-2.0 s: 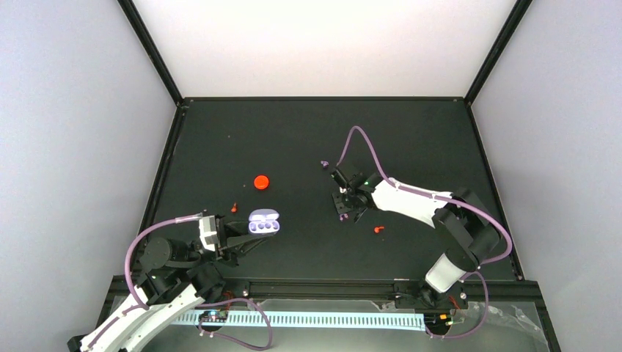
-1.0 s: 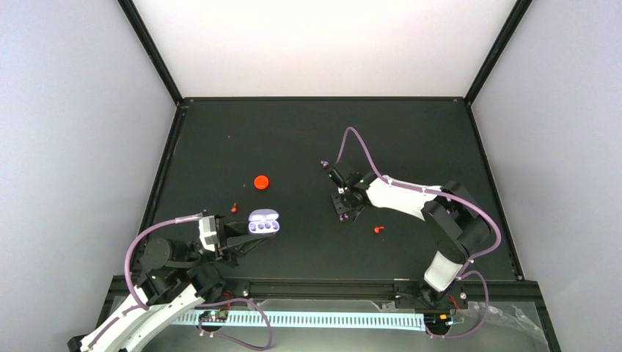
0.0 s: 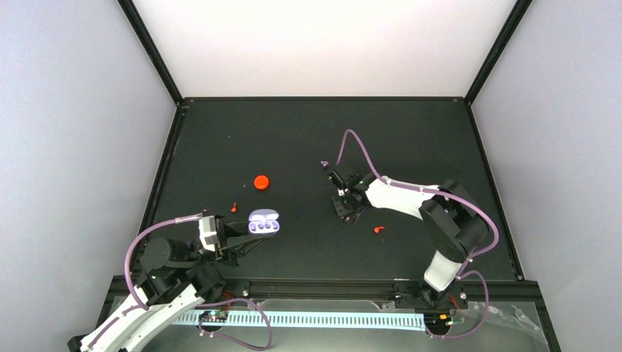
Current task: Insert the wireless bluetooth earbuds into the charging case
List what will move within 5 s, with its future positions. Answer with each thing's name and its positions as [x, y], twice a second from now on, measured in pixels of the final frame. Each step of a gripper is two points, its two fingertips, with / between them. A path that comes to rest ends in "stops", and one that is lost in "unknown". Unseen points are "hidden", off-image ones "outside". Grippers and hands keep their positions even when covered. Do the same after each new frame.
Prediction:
lavender charging case: [263, 222] [263, 222] [265, 221] [265, 221] [265, 221] [264, 218] [264, 198] [267, 180] [264, 175] [264, 169] [262, 167]
purple earbud: [344, 217] [342, 216] [342, 216] [342, 217] [344, 214] [346, 191] [324, 158] [302, 161] [290, 163] [279, 160] [274, 162]
left gripper: [266, 223]/[273, 233] [266, 223]/[273, 233] [268, 223]/[275, 233] [268, 223]/[275, 233] [268, 223]/[275, 233] [267, 220]/[275, 230] [268, 198]/[277, 209] [272, 180]/[281, 191] [269, 175]/[278, 185] [269, 170]/[279, 179] [267, 168]/[277, 178]
right gripper: [341, 218]/[347, 217] [340, 213]/[347, 212] [339, 214]/[347, 213] [338, 217]/[346, 216] [341, 215]/[347, 214] [344, 193]/[349, 191] [325, 159]/[328, 154] [303, 161]/[306, 156] [291, 162]/[294, 157] [280, 159]/[283, 154] [275, 161]/[278, 157]

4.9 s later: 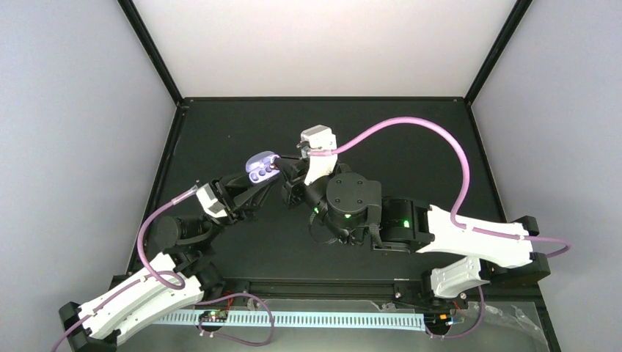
right gripper: [275, 161]/[278, 157] [273, 161]/[276, 157] [272, 161]/[275, 157] [271, 162]/[274, 157] [269, 163]/[272, 158] [271, 163]/[274, 159] [272, 164]/[275, 159] [273, 165]/[276, 159] [276, 166]/[279, 159] [279, 169]/[294, 158] [272, 164]/[276, 160]

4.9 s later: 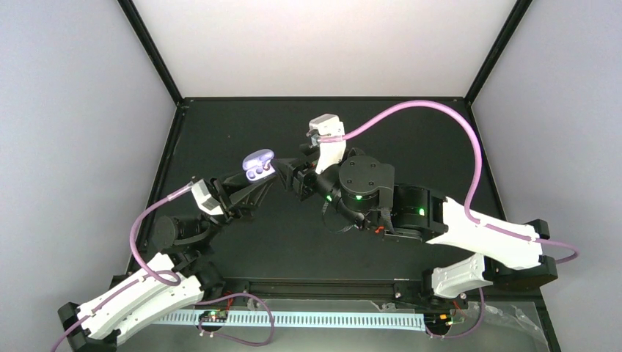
lavender charging case: [259, 165] [259, 166] [258, 167] [257, 168] [259, 172] [259, 173] [241, 189] [234, 197] [241, 197] [245, 196] [247, 197]
purple earbud: [268, 165] [267, 166] [267, 167] [267, 166] [270, 171] [269, 175] [252, 190] [244, 198] [250, 199] [254, 198] [256, 198]
left gripper: [264, 167]/[274, 177] [263, 168]/[273, 178] [263, 169]/[273, 179] [261, 170]/[271, 180] [264, 174]/[274, 184] [264, 175]/[274, 185] [246, 192]/[256, 202] [239, 200]/[248, 209] [246, 199]/[256, 208] [250, 198]/[260, 207] [251, 199]/[261, 206]
right gripper: [272, 164]/[276, 159] [270, 164]/[273, 160] [269, 164]/[272, 160] [274, 161]/[277, 157] [272, 161]/[275, 157] [268, 164]/[271, 160] [318, 154]/[322, 150] [329, 158]/[334, 159] [325, 158]/[331, 164] stops

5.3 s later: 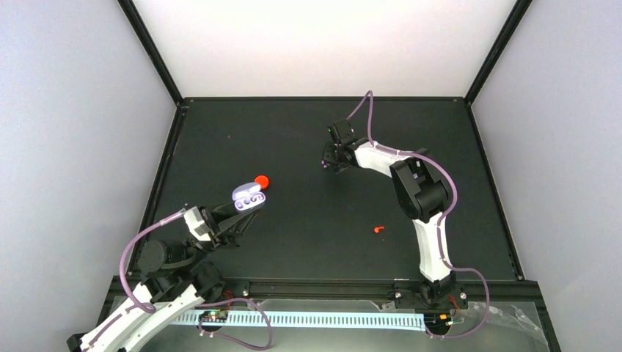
purple earbud: [325, 163] [320, 171] [324, 181] [328, 188] stops
right gripper: [323, 161]/[328, 168] [318, 168]/[323, 174] [327, 178]/[330, 186] [338, 185]/[339, 193] [333, 183]/[337, 189] [326, 181]/[333, 186] [324, 181]/[332, 186] [323, 182]/[331, 187] [322, 184]/[330, 188] [325, 180]/[332, 184] [331, 179]/[338, 183]

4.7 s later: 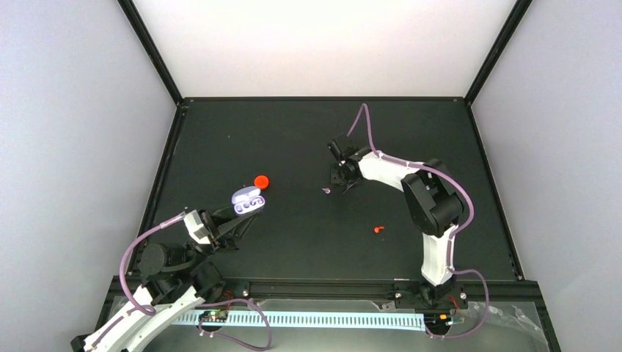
right gripper: [330, 182]/[337, 186] [332, 177]/[339, 180] [325, 181]/[333, 184] [317, 185]/[327, 187] [309, 190]/[322, 192] [317, 183]/[328, 184] [319, 184]/[327, 187] [317, 187]/[325, 191] [314, 190]/[324, 193] [314, 193]/[323, 194] [322, 192]/[329, 192]

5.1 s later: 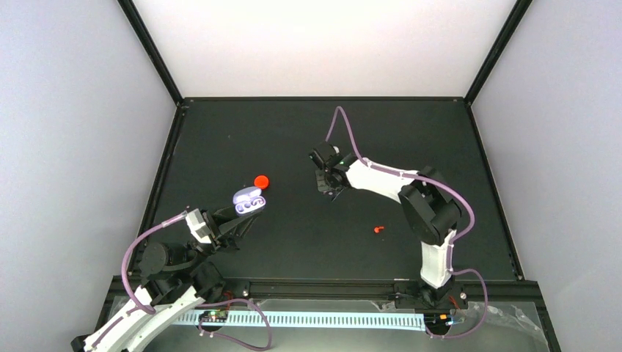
lavender charging case: [249, 200] [256, 196] [275, 181] [289, 169] [296, 164] stops
purple earbud: [258, 202] [265, 197] [283, 184] [296, 172] [303, 167] [304, 164] hidden hidden hidden hidden hidden
purple earbud: [328, 192] [343, 168] [351, 147] [337, 149] [319, 150] [300, 157] [294, 158] [292, 160] stops
left gripper: [253, 201]/[262, 210] [260, 197]/[269, 206] [278, 183]/[286, 192] [291, 171]/[299, 180] [297, 166]/[305, 177] stops
right gripper: [324, 192]/[330, 192] [340, 170]/[345, 168] [353, 148]/[355, 143] [339, 147]/[342, 142] [321, 147]/[323, 143] [302, 155]/[305, 150] [296, 156]/[299, 151] [293, 158]/[296, 153] stops

